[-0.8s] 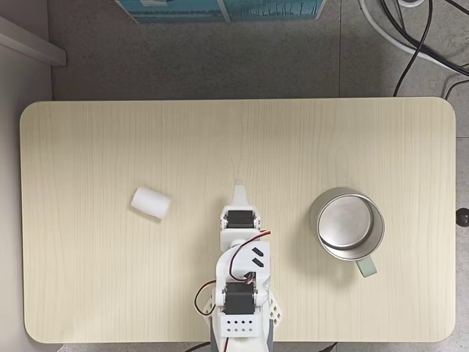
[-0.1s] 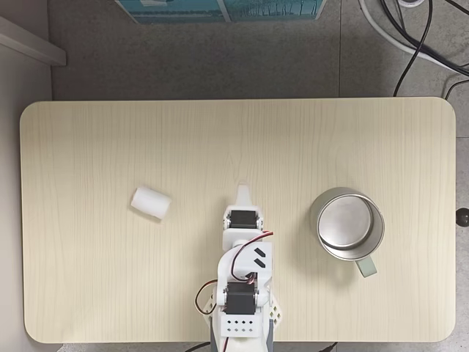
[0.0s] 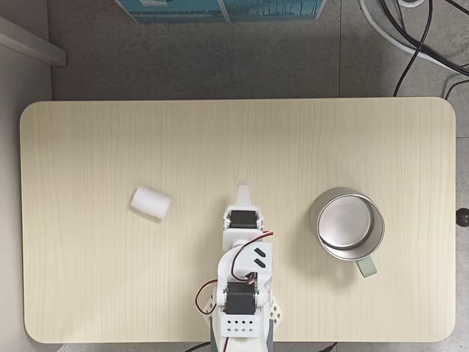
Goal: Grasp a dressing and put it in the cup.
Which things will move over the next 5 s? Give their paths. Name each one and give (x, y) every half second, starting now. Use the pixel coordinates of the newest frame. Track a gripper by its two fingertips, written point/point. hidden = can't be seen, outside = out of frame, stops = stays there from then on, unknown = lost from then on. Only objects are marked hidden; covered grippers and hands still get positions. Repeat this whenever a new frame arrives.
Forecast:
white dressing roll: (151, 202) (151, 202) (151, 202) (151, 202) (151, 202) hidden hidden hidden hidden (143, 194) (176, 202)
white robot gripper: (243, 184)/(243, 180) (226, 189)/(230, 185) (205, 193)/(216, 191) (166, 196)/(198, 199) (143, 202)/(180, 195) (139, 210)/(167, 192) (141, 217)/(166, 193) (145, 216)/(163, 193) (141, 209)/(157, 189) (135, 203)/(154, 186) (164, 200)/(184, 196)

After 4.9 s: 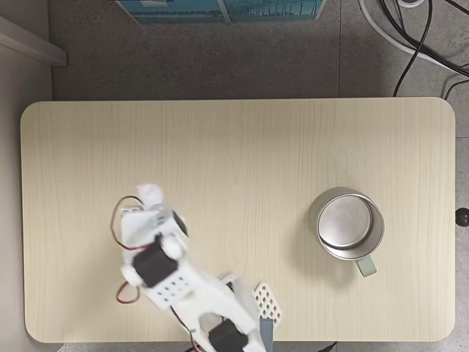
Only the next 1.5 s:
white dressing roll: (152, 200) (273, 208) (340, 216) (372, 225)
white robot gripper: (141, 201)/(162, 194) (255, 197)/(272, 203) (323, 201)/(335, 212) (361, 209)/(367, 222)

